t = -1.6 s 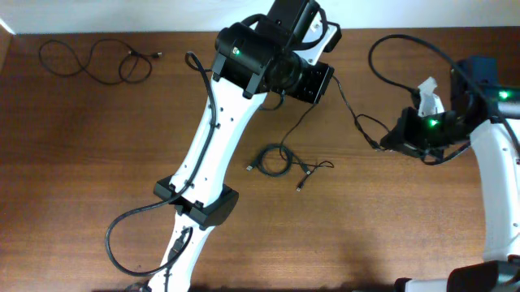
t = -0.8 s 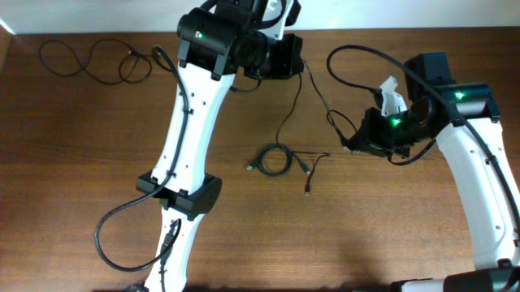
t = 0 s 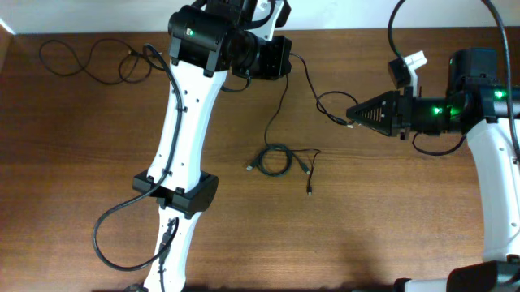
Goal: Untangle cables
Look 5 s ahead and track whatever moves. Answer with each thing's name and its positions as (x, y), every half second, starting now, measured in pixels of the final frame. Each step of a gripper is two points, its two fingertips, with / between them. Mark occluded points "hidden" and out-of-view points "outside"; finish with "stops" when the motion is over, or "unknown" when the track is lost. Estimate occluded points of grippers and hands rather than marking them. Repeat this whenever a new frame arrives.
thin black knotted cable: (309, 109) (311, 120) (316, 121) (325, 114) (338, 114) (355, 118) (364, 120) (360, 121) (359, 121) (359, 118) (348, 118)
robot's left gripper: (289, 69)/(289, 69) (290, 73)/(328, 82) (295, 76)/(331, 82) (286, 78)/(327, 81) (277, 63)/(314, 64) (300, 68)/(318, 91) (331, 85)/(343, 122) (335, 87)/(346, 118) (349, 98)/(354, 116) (350, 107)/(350, 107) (334, 87)/(334, 87)
robot's right gripper: (348, 113)/(348, 113) (347, 109)/(347, 109) (351, 105)/(351, 105) (367, 100)/(367, 100) (377, 108)/(377, 108) (424, 98)/(424, 98) (427, 95)/(427, 95) (427, 100)/(427, 100) (426, 107)/(426, 107) (429, 103)/(429, 104) (455, 143)/(464, 154)

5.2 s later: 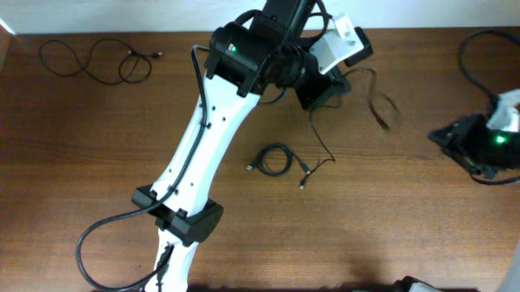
thin black knotted cable: (344, 118) (345, 119) (347, 121) (353, 128) (357, 130) (335, 128) (339, 125) (345, 131) (347, 135) (342, 134) (332, 129)
robot's left gripper: (348, 89)/(348, 89) (354, 91)/(354, 91) (354, 97)/(354, 97) (364, 104)/(364, 104) (364, 108)/(364, 108) (337, 99)/(337, 99) (349, 96)/(349, 96) (359, 102)/(359, 102) (364, 110)/(364, 110) (361, 104)/(361, 104) (337, 88)/(337, 88)
robot's right gripper: (428, 136)/(439, 147) (371, 131)/(381, 137) (373, 118)/(384, 123) (383, 118)/(398, 123) (405, 130)/(407, 131) (385, 127)/(391, 131) (375, 132)/(382, 136) (359, 128)/(372, 134) (355, 123)/(373, 130) (354, 138)/(354, 138) (340, 158)/(340, 158)

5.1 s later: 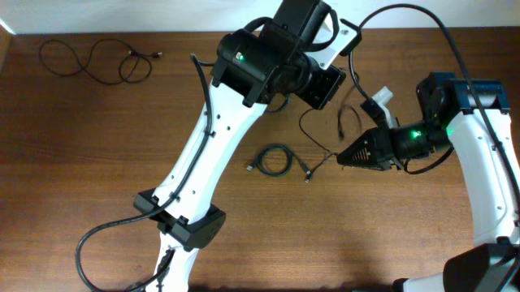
thin black knotted cable: (330, 128) (342, 134) (358, 149) (359, 151) (355, 146) (358, 148) (366, 146) (354, 129) (336, 121) (329, 121) (331, 120)
robot's left gripper: (332, 85)/(332, 85) (344, 108)/(344, 108) (365, 132)/(365, 132) (367, 133)/(367, 133) (363, 125)/(363, 125) (372, 129)/(372, 129) (378, 128)/(378, 128) (358, 88)/(358, 88) (318, 69)/(318, 69) (302, 73)/(302, 73) (308, 78)/(308, 78)
robot's right gripper: (338, 159)/(338, 159) (364, 134)/(374, 139) (381, 135)/(402, 142) (374, 140)/(392, 150) (368, 149)/(382, 158) (370, 145)/(385, 152) (378, 147)/(378, 147) (379, 152)/(379, 152) (378, 151)/(378, 151) (371, 141)/(371, 141) (369, 126)/(369, 126)

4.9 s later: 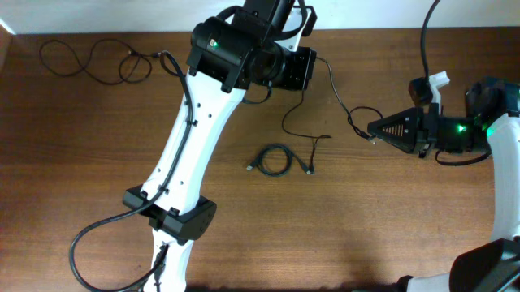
thin black knotted cable: (329, 119) (336, 121) (342, 124) (346, 125) (342, 124) (367, 127) (362, 129) (360, 132) (365, 137) (344, 122) (354, 127)
robot's left gripper: (307, 77)/(307, 77) (316, 82)/(317, 82) (322, 86)/(322, 86) (336, 87)/(336, 87) (355, 85)/(355, 85) (375, 93)/(375, 93) (372, 97)/(372, 97) (374, 101)/(374, 101) (374, 97)/(374, 97) (335, 77)/(335, 77) (357, 66)/(357, 66)
robot's right gripper: (369, 127)/(369, 127) (369, 124)/(369, 124) (393, 144)/(393, 144) (408, 149)/(422, 158) (399, 150)/(414, 158) (390, 143)/(405, 152) (379, 132)/(394, 142) (362, 132)/(378, 139) (380, 141)/(395, 148) (377, 147)/(393, 157) (361, 151)/(372, 157)

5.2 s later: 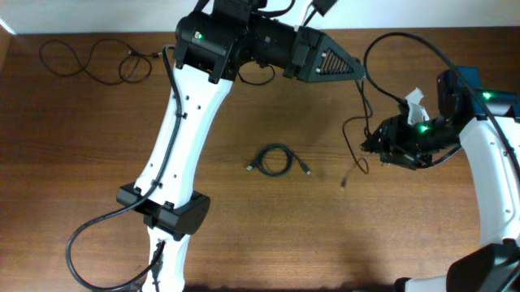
thin black knotted cable: (359, 130) (359, 122) (357, 111) (359, 114) (363, 117) (364, 116) (362, 118) (357, 117) (361, 118) (343, 115) (326, 111)
robot's left gripper: (361, 72)/(361, 72) (358, 67)/(358, 67) (360, 59)/(360, 59) (363, 62)/(363, 62) (371, 66)/(371, 66) (377, 66)/(377, 66) (377, 66)/(377, 66) (377, 66)/(377, 66) (378, 61)/(378, 61) (338, 56)/(338, 56) (329, 58)/(329, 58)
robot's right gripper: (365, 149)/(381, 159) (384, 152)/(409, 164) (393, 161)/(425, 175) (375, 144)/(402, 155) (366, 140)/(388, 140) (363, 140)/(383, 126) (357, 141)/(366, 131) (358, 135)/(362, 130) (360, 132)/(360, 132) (380, 124)/(380, 124) (407, 113)/(407, 113)

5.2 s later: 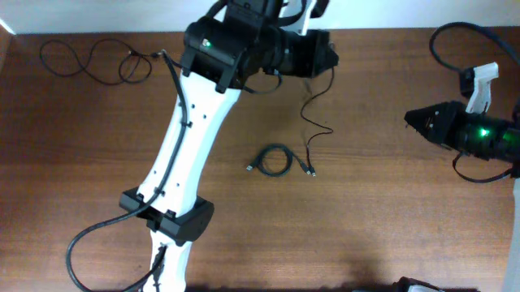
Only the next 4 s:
thin black knotted cable: (318, 109) (367, 120) (377, 136) (373, 138) (369, 139) (366, 140) (365, 142) stops
robot's left gripper: (337, 62)/(337, 62) (382, 84)/(382, 84) (389, 97)/(389, 97) stops
robot's right gripper: (406, 116)/(407, 117) (397, 136)/(421, 137) (385, 140)/(407, 136) (374, 141)/(385, 137) (374, 140)/(385, 133) (360, 138)/(369, 131) (357, 136)/(366, 126) (359, 127)/(359, 127) (354, 128)/(356, 126)

